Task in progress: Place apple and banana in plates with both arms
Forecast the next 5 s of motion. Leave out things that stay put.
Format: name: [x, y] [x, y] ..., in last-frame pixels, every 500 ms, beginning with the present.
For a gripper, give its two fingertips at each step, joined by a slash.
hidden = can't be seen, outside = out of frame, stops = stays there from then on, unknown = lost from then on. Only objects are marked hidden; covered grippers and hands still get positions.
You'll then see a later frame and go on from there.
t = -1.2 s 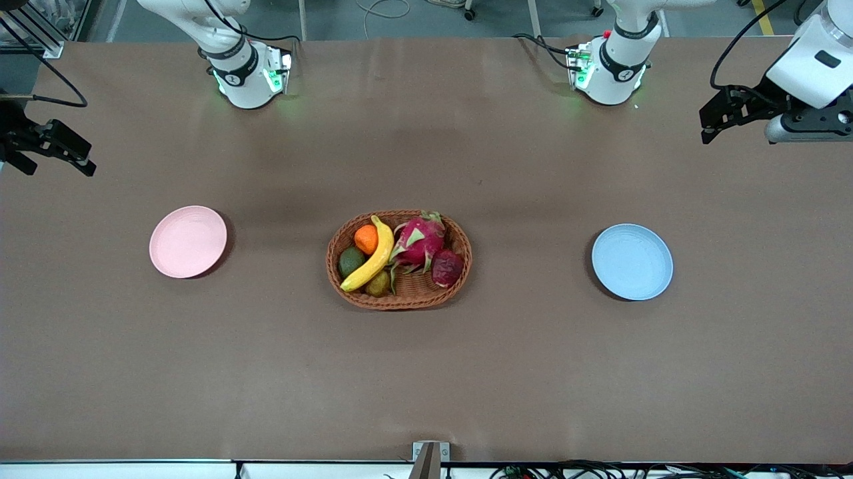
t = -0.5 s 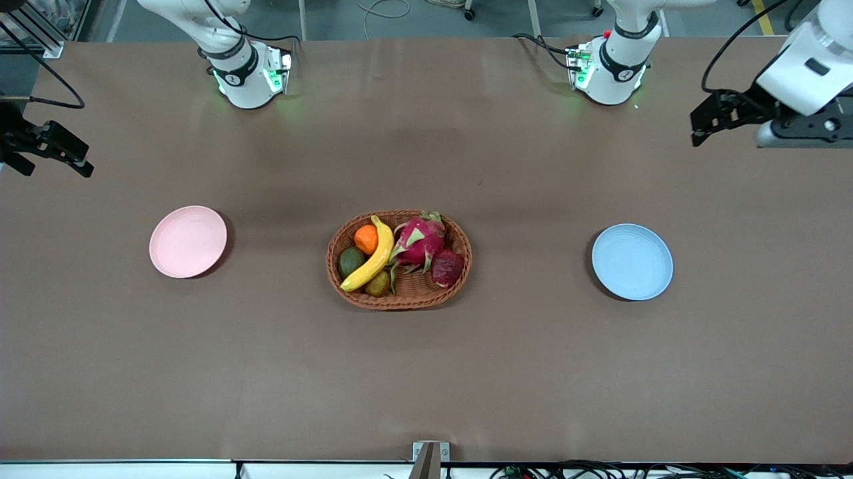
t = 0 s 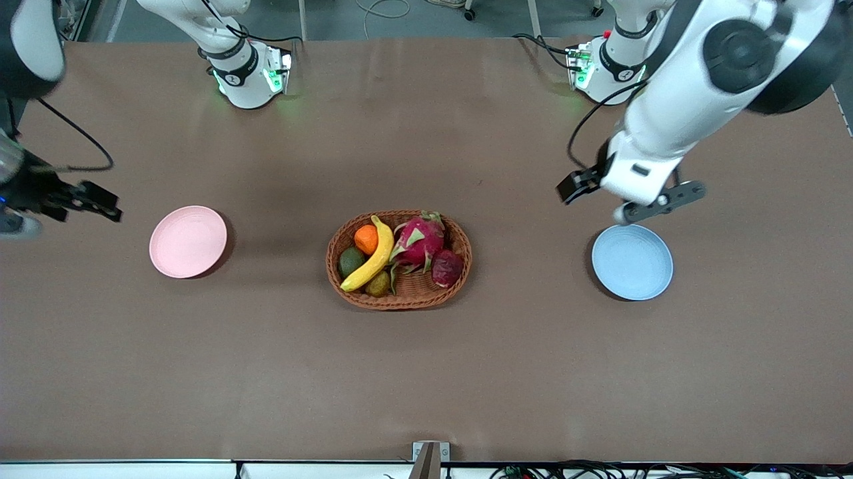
yellow banana: [375, 257] [375, 257] [375, 257] [375, 257] [375, 257] [375, 257] [375, 259] [356, 253] [282, 253] [200, 257] [193, 244]
dark red apple: [446, 269] [446, 269] [446, 269] [446, 269] [446, 269] [447, 269] [466, 269] [554, 260] [613, 255] [631, 256] [622, 250]
robot's left gripper: [568, 200]/[613, 184] [481, 255]/[510, 229] [446, 276]/[463, 245] [440, 283]/[455, 252] [441, 289]/[454, 258] [440, 288]/[452, 262] [459, 289]/[473, 262] [550, 280]/[574, 257] [619, 268]/[647, 253] [621, 270]/[647, 258] [632, 278]/[666, 264]
robot's right gripper: [69, 217]/[119, 217] [199, 252]/[241, 255] [307, 254]/[343, 268] [346, 263]/[376, 281] [363, 259]/[388, 274] [366, 260]/[386, 272] [372, 261]/[385, 269] [362, 255]/[375, 261] [278, 255]/[293, 260] [188, 260]/[204, 262] [175, 242]/[189, 242]

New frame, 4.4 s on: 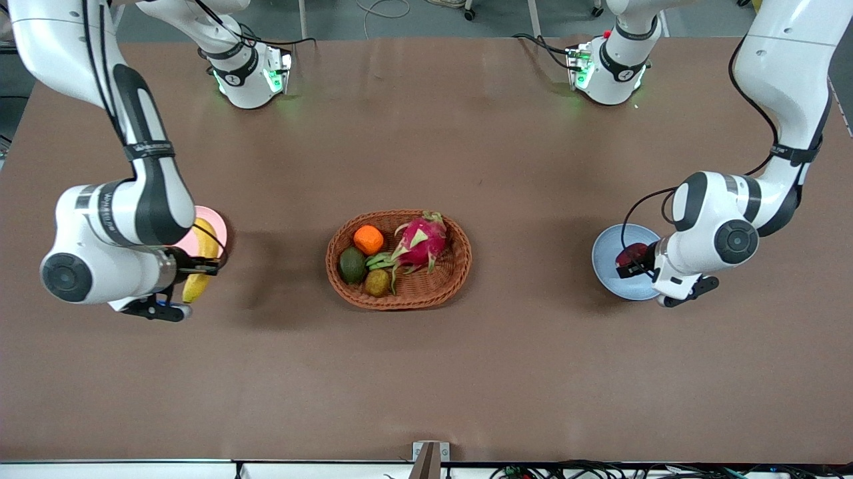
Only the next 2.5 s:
yellow banana: [201, 259] [195, 247] [188, 234] [195, 237] stops
dark red apple: [633, 257] [624, 251] [615, 245] stops
robot's left gripper: [624, 270]/[650, 258] [625, 277]/[657, 263] [674, 258]/[718, 241] [713, 198]/[772, 189] [722, 147]/[781, 143] [711, 137]/[769, 133]
robot's right gripper: [201, 260]/[217, 262] [169, 244]/[184, 245] [187, 235]/[201, 235] [188, 232]/[207, 233] [106, 222]/[147, 225] [36, 207]/[89, 211]

